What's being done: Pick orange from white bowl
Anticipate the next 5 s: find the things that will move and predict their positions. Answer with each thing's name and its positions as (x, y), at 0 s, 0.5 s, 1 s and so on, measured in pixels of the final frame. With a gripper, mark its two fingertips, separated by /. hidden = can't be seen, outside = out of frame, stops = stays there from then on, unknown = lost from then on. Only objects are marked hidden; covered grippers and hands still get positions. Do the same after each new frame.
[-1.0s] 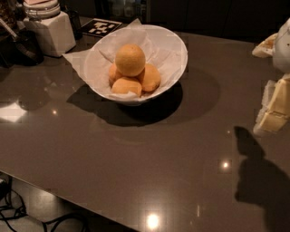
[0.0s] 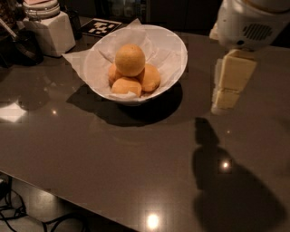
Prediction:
robot gripper: (217, 112)/(211, 37) (209, 105)/(205, 32) (186, 90)/(190, 25) (172, 82)/(177, 26) (158, 73)/(164, 26) (147, 74)/(152, 30) (136, 74)/(140, 34) (134, 75)/(136, 39) (132, 77)/(134, 43) (131, 77)/(132, 46) (130, 75)/(131, 50)

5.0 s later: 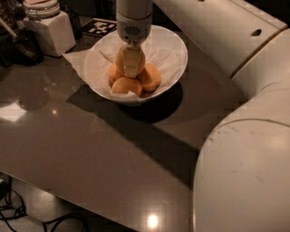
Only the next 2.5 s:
orange: (130, 60) (131, 58) (135, 49) (141, 52) (147, 54) (150, 56)
robot gripper: (130, 75)/(131, 50) (132, 73)/(133, 48) (137, 68)/(137, 40) (140, 72)/(142, 41) (143, 76)/(146, 43) (145, 79)/(149, 43)

